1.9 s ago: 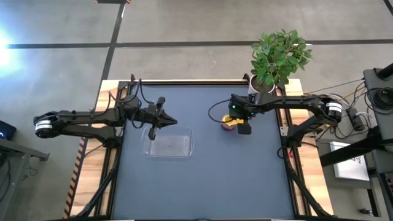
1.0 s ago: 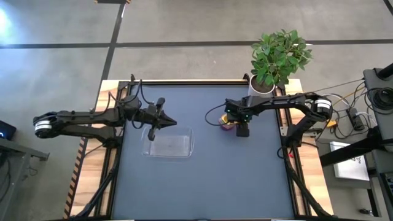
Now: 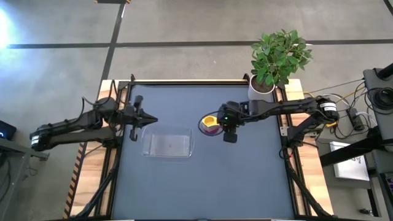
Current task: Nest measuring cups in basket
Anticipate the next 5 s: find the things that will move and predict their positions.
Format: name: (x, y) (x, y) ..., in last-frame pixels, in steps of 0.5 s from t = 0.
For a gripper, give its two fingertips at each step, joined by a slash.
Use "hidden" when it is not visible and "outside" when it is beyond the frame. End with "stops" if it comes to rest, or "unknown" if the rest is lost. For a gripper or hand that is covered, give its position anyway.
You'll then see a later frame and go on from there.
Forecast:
yellow measuring cup: (212, 121) (197, 119) (181, 126) (163, 146) (160, 149) stops
stack of multicolored measuring cups: (212, 126) (196, 124) (180, 134) (175, 139) (182, 131) (203, 121) (207, 124) (211, 127) (213, 132) stops
robot's left gripper: (158, 120)/(158, 120) (156, 119)/(156, 119) (151, 115)/(151, 115) (147, 116)/(147, 116) (147, 116)/(147, 116) (147, 116)/(147, 116) (151, 116)/(151, 116) (152, 116)/(152, 117) (153, 117)/(153, 117) (155, 117)/(155, 117) (156, 121)/(156, 121)
robot's right gripper: (223, 128)/(223, 123) (207, 126)/(207, 121) (189, 129)/(189, 127) (181, 132)/(181, 131) (190, 124)/(190, 123) (216, 113)/(216, 113) (221, 117)/(221, 117) (220, 128)/(221, 123) (221, 141)/(222, 132) (189, 146)/(190, 136) (180, 148)/(179, 139)

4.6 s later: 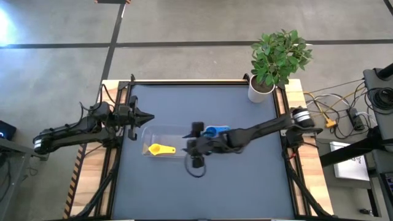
robot's left gripper: (155, 117)/(155, 117) (156, 122)/(156, 122) (160, 127)/(160, 127) (159, 144)/(158, 146) (159, 142)/(157, 147) (161, 142)/(159, 146) (160, 142)/(157, 146) (160, 140)/(157, 145) (161, 139)/(159, 143) (165, 140)/(162, 143) (162, 143)/(160, 146)
robot's right gripper: (184, 147)/(184, 137) (182, 147)/(181, 137) (202, 148)/(202, 138) (210, 150)/(210, 140) (209, 152)/(208, 142) stops

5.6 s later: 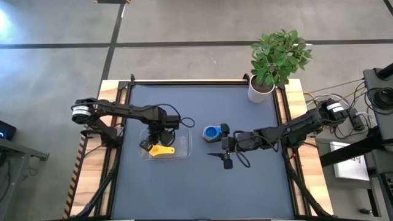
yellow measuring cup: (160, 150) (159, 150) (159, 151) (159, 151) (160, 151) (161, 150) (168, 143) (177, 134) (191, 134) (208, 133) (213, 133)
robot's left gripper: (159, 141)/(156, 144) (157, 138)/(155, 141) (157, 143)/(155, 145) (160, 145)/(155, 149) (161, 148)/(159, 150) (160, 146)/(160, 146) (164, 139)/(164, 139) (172, 129)/(172, 129) (188, 130)/(188, 130) (210, 127)/(210, 127) (208, 129)/(208, 129)
robot's right gripper: (208, 153)/(207, 143) (208, 153)/(207, 143) (208, 153)/(207, 143) (208, 153)/(207, 143) (208, 153)/(207, 143) (208, 153)/(207, 143) (207, 149)/(208, 139) (204, 141)/(206, 130) (211, 139)/(212, 129) (229, 137)/(233, 127) (236, 137)/(240, 128)

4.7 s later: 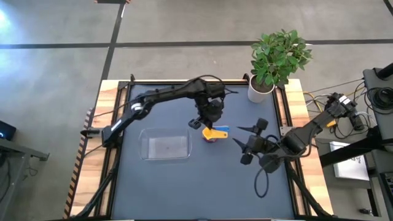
robot's left gripper: (210, 129)/(210, 129) (211, 129)/(211, 129) (212, 130)/(212, 130) (211, 129)/(211, 129) (211, 121)/(209, 123) (194, 105)/(194, 105) (174, 108)/(174, 108) (163, 116)/(163, 116) (164, 116)/(164, 116) (165, 118)/(165, 118) (154, 118)/(154, 118)
robot's right gripper: (234, 138)/(238, 128) (236, 136)/(240, 127) (236, 137)/(240, 127) (236, 137)/(240, 127) (236, 137)/(240, 128) (229, 140)/(232, 131) (224, 128)/(225, 119) (222, 137)/(222, 128) (223, 136)/(222, 122) (223, 133)/(220, 119) (224, 135)/(221, 122)

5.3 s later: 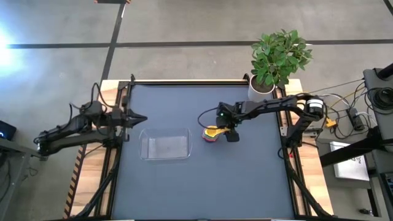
yellow measuring cup: (214, 131) (211, 128) (214, 133) (214, 133) (213, 133) (211, 132) (210, 131) (208, 130) (206, 132) (206, 131) (195, 130)
stack of multicolored measuring cups: (212, 134) (210, 131) (211, 134) (211, 134) (211, 134) (210, 134) (209, 133) (208, 133) (207, 135) (206, 134) (195, 133)
robot's right gripper: (224, 133)/(222, 125) (222, 130)/(221, 125) (223, 134)/(221, 127) (220, 133)/(219, 125) (220, 135)/(219, 127) (221, 137)/(219, 130) (218, 134)/(218, 130) (218, 133)/(217, 129) (217, 134)/(216, 130) (215, 133)/(214, 128) (211, 130)/(210, 126)

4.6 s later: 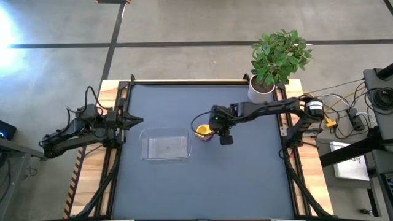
yellow measuring cup: (206, 130) (192, 130) (178, 131) (167, 134) (164, 137) (166, 140) (167, 143) stops
stack of multicolored measuring cups: (206, 133) (192, 133) (177, 133) (167, 138) (164, 141) (165, 143) stops
clear plastic basket: (165, 144) (165, 144) (165, 144) (165, 144) (167, 144) (170, 142) (173, 141) stops
robot's right gripper: (215, 133)/(215, 128) (207, 130)/(207, 126) (187, 133)/(186, 129) (172, 138)/(172, 133) (172, 141)/(172, 137) (174, 143)/(174, 139) (179, 146)/(178, 138) (179, 146)/(178, 138) (187, 141)/(186, 133) (226, 126)/(226, 124) (253, 119)/(253, 119)

